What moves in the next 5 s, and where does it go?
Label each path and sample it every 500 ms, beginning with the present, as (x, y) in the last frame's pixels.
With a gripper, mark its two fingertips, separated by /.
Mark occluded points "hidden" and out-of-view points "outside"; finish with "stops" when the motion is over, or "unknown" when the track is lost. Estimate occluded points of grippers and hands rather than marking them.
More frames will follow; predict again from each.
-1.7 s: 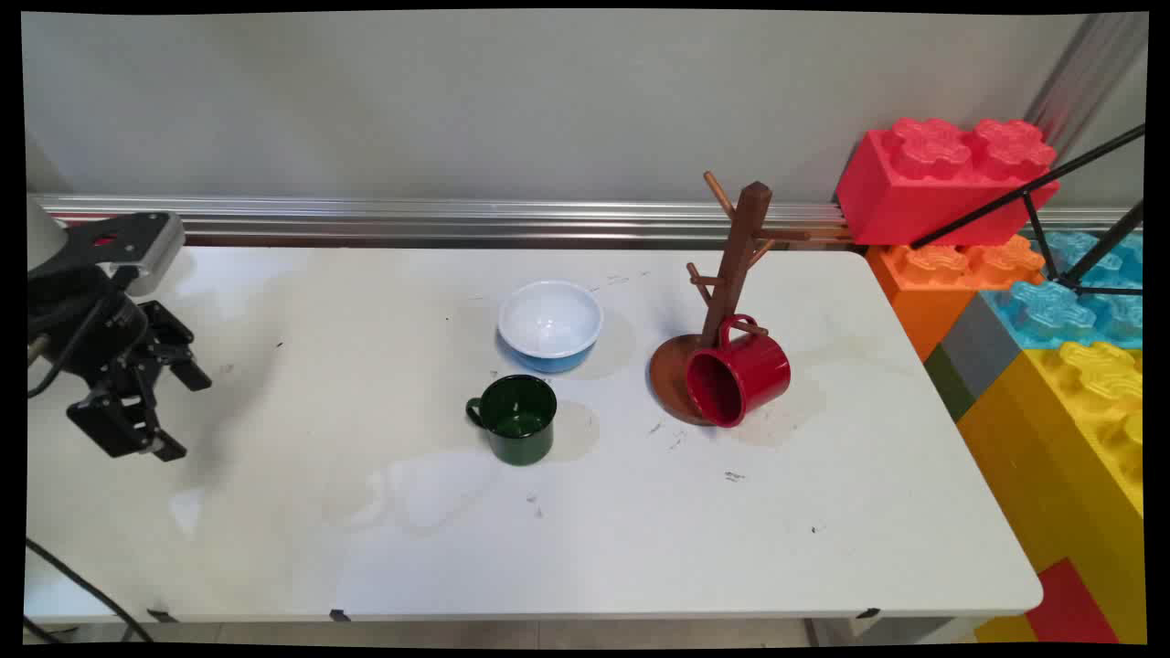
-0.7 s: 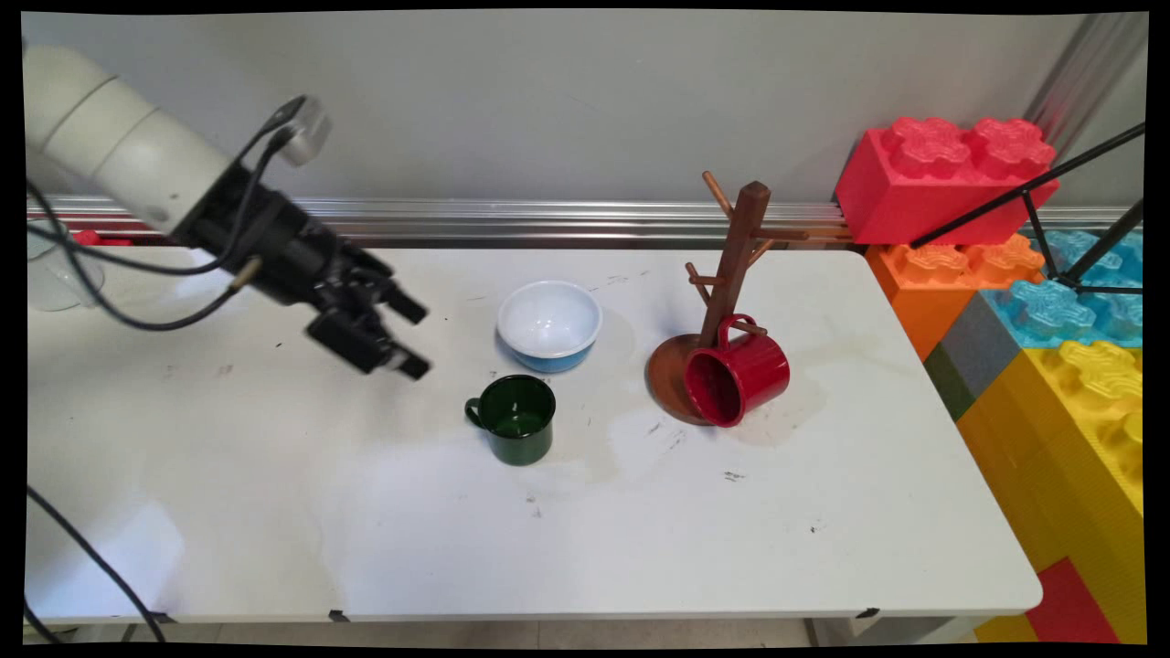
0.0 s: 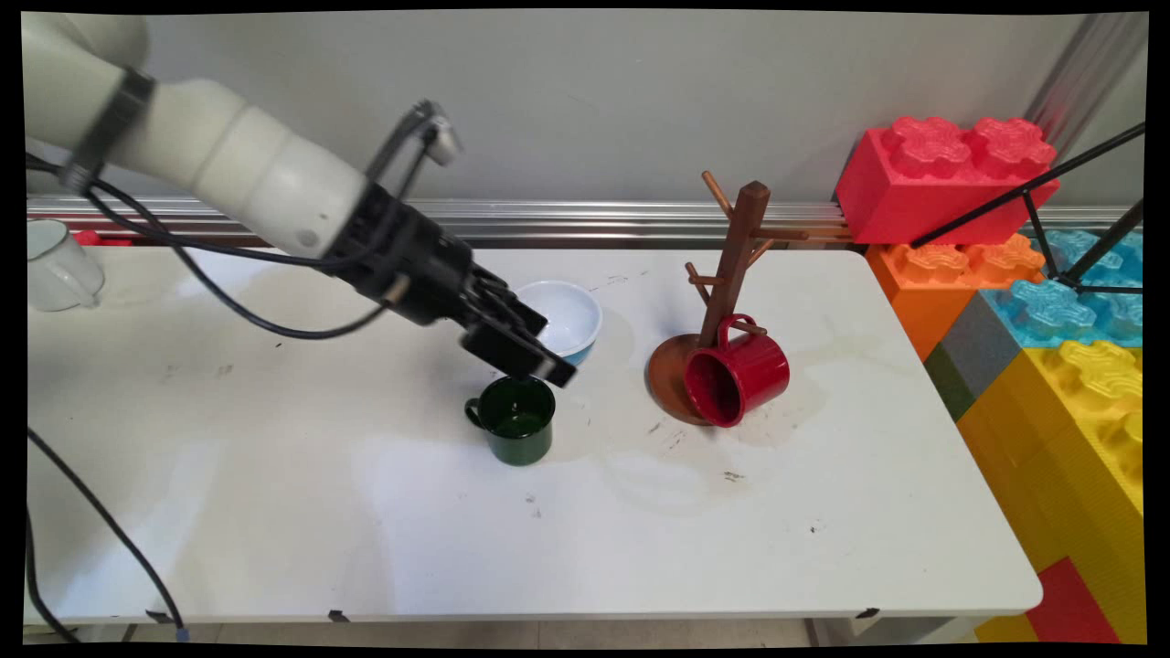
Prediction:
black robot gripper: (543, 324)/(569, 377) (600, 344)/(627, 392) (657, 365)/(686, 407) (696, 372)/(726, 408) (714, 373)/(747, 403) (727, 376)/(763, 402) (737, 381)/(777, 404) (744, 383)/(785, 401) (747, 380)/(791, 393) (750, 375)/(794, 382) (758, 375)/(775, 376)

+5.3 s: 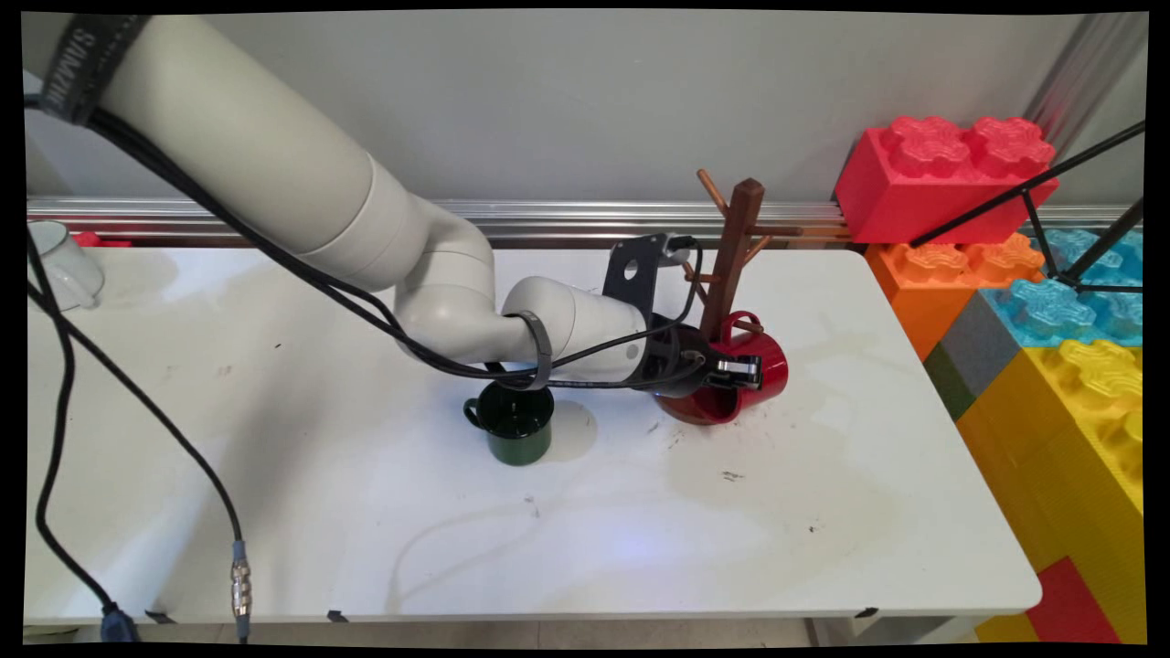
red mug: (739, 373) (747, 373) (768, 369) (783, 388) (779, 400) (746, 400) (709, 391) (671, 382) (639, 385) (613, 406) (587, 428)
black robot gripper: (753, 375)/(762, 375) (758, 375)/(767, 375) (781, 373)/(790, 375) (794, 392)/(803, 395) (790, 405)/(799, 409) (757, 403)/(767, 409) (723, 392)/(733, 396) (689, 380)/(700, 384) (659, 384)/(670, 387) (635, 410)/(646, 414) (611, 437)/(622, 440)

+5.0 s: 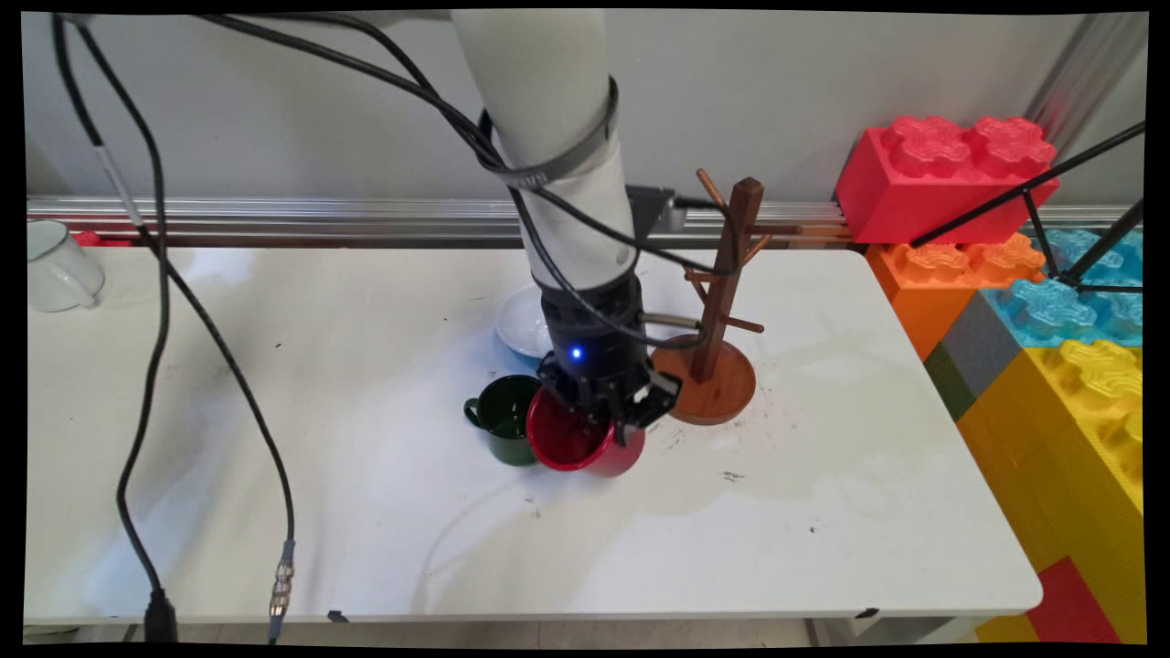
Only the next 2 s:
red mug: (587, 428) (581, 449) (574, 471) (569, 492) (572, 493)
black robot gripper: (611, 437)/(622, 440) (605, 461)/(616, 464) (599, 484)/(610, 488) (594, 506)/(605, 510) (597, 510)/(608, 513)

